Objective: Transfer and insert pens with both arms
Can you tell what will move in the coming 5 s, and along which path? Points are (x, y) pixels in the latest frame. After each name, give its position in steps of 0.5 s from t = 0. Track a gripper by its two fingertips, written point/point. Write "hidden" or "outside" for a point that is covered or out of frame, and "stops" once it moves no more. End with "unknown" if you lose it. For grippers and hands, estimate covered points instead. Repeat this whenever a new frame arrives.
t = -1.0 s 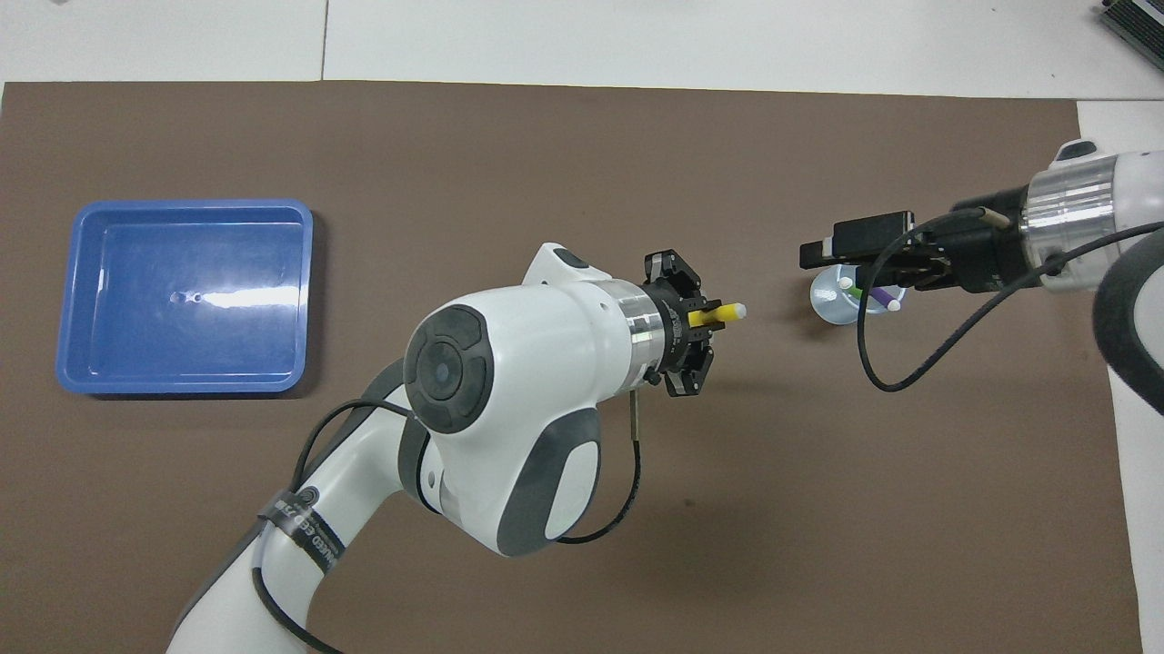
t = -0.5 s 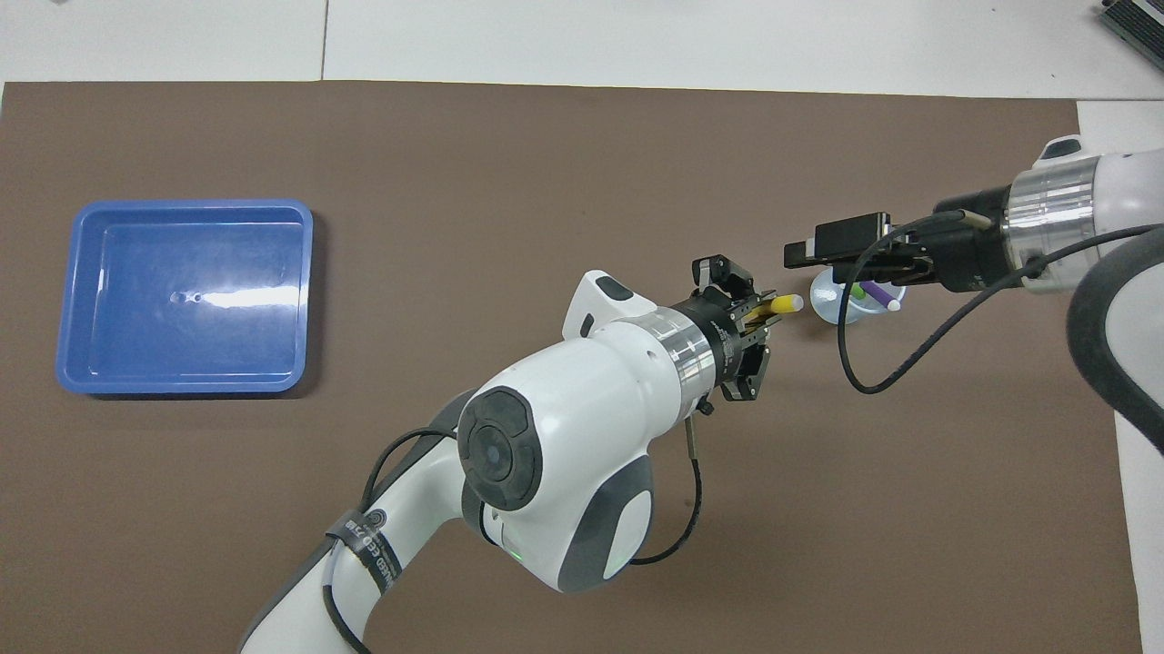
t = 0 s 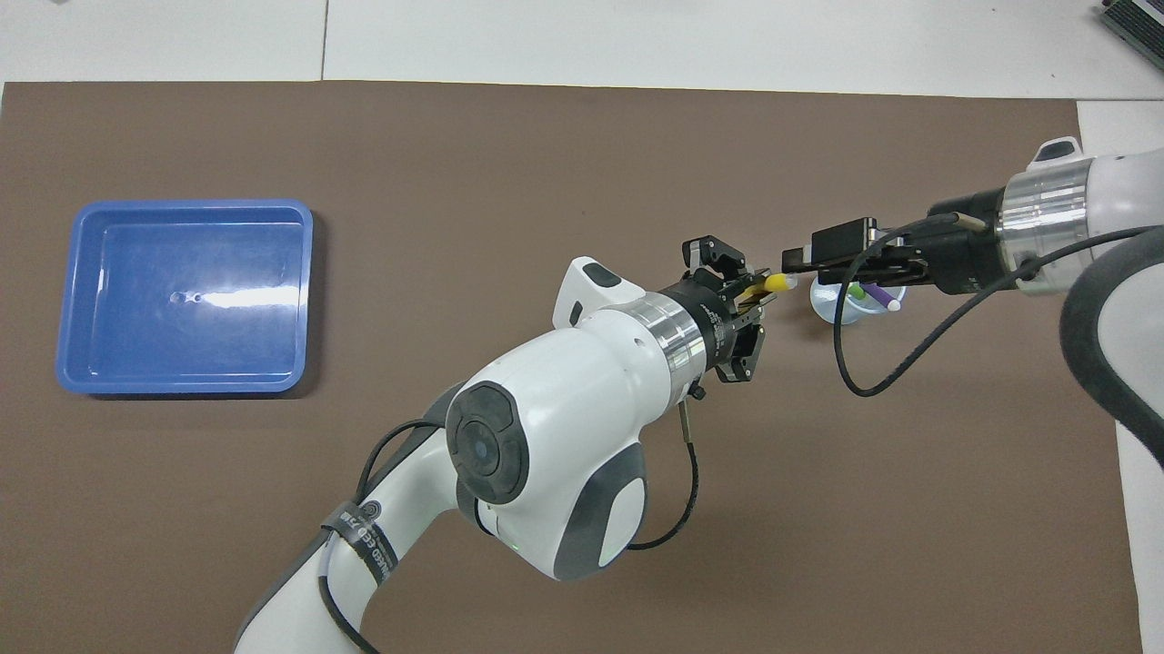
yellow pen: (757, 291) (760, 281) (764, 280) (771, 280) (775, 279) (777, 278) (777, 277) (777, 273) (786, 273) (850, 261) (896, 259)
robot's left gripper: (762, 269)/(767, 286) (772, 256)/(776, 272) (777, 257)/(781, 273) (782, 261)/(786, 278) (781, 260)/(786, 277) (781, 259)/(785, 276) (781, 259)/(786, 275) (783, 239)/(800, 308) (744, 214)/(767, 300) (610, 179)/(637, 261) (415, 160)/(428, 241)
robot's right gripper: (818, 273)/(784, 263) (810, 275)/(778, 267) (812, 272)/(784, 265) (809, 265)/(783, 260) (808, 264)/(788, 261) (807, 263)/(796, 262) (807, 262)/(796, 261) (808, 260)/(797, 258) (830, 258)/(819, 258) (890, 246)/(876, 249) (946, 240)/(933, 243)

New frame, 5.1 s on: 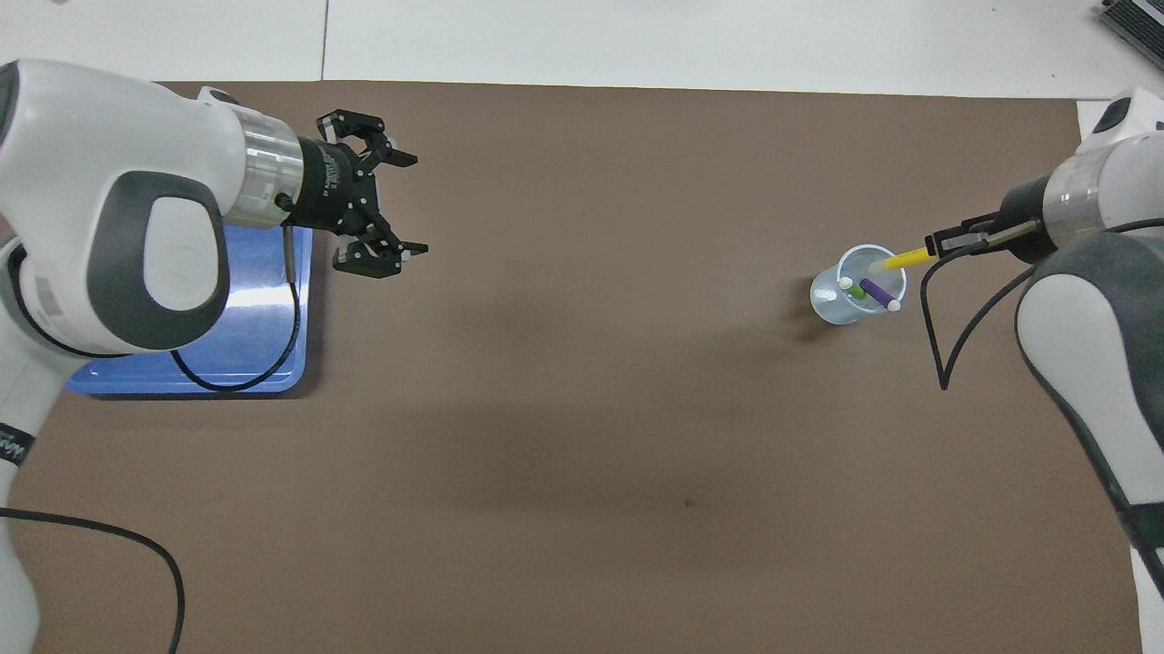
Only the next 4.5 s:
yellow pen: (904, 260) (886, 258) (864, 263) (872, 262) (877, 267) (878, 278) stops
robot's left gripper: (378, 166)/(384, 248) (298, 221)/(259, 293) (224, 273)/(151, 319) (181, 291)/(93, 315) (185, 296)/(97, 317) (160, 291)/(66, 311) (171, 324)/(76, 335) (176, 305)/(83, 316) stops
robot's right gripper: (946, 242)/(933, 246) (922, 237)/(908, 241) (956, 228)/(890, 245) (1030, 246)/(951, 262) (1064, 274)/(978, 289) (1069, 285)/(981, 299) stops

